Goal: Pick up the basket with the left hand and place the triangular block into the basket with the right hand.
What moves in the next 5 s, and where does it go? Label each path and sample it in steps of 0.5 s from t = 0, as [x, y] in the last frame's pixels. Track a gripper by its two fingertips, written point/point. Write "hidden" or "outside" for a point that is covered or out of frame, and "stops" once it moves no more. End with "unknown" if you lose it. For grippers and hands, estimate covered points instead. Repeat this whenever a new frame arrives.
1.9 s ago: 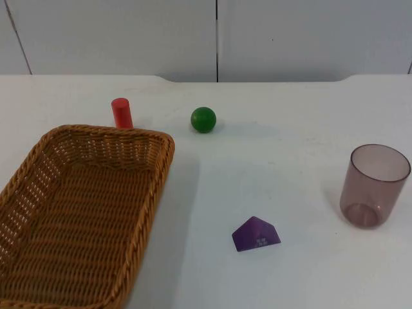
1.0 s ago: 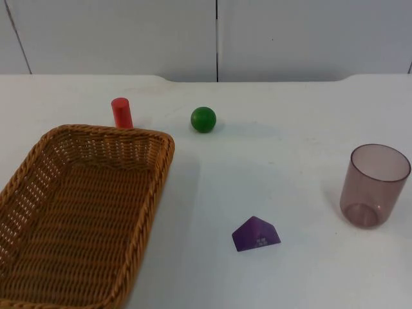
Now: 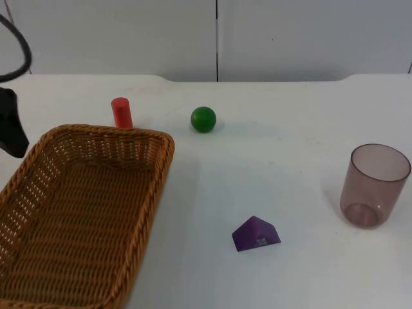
brown wicker basket: [76, 218] [76, 218] [79, 204] [82, 191] [74, 191] stops
purple triangular block: [256, 235] [256, 235] [256, 235] [256, 235] [256, 235] [256, 235] [256, 235] [256, 235] [256, 235] [264, 232] [287, 116]
robot's left gripper: outside/[11, 147] outside/[39, 197] [23, 221]/[43, 223] [15, 188]/[22, 187] outside/[5, 194] outside/[3, 198] stops
robot's right gripper: outside outside outside outside outside outside outside [288, 229]/[288, 172] [261, 250]/[258, 201] [262, 241]/[260, 223] [295, 117]/[298, 98]

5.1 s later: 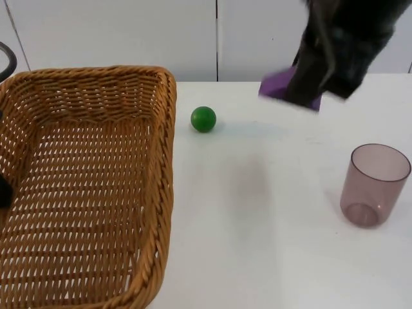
brown wicker basket: [71, 191] [71, 191] [71, 191] [71, 190] [71, 190] [85, 180] [187, 215] [204, 218] stops
purple triangular block: [292, 88] [246, 37] [135, 85] [116, 146] [113, 144] [120, 135] [214, 182] [230, 185] stops
robot's left gripper: outside/[2, 199] outside/[2, 200] outside/[2, 200] outside/[2, 200] outside/[2, 198] [10, 192]/[18, 188] [127, 221]/[134, 219] [143, 225]/[167, 217] [71, 168]/[127, 154] outside outside
robot's right gripper: [301, 94]/[305, 75] [271, 47]/[281, 30] [112, 87]/[127, 73] [98, 88]/[138, 58] outside outside outside outside outside outside outside

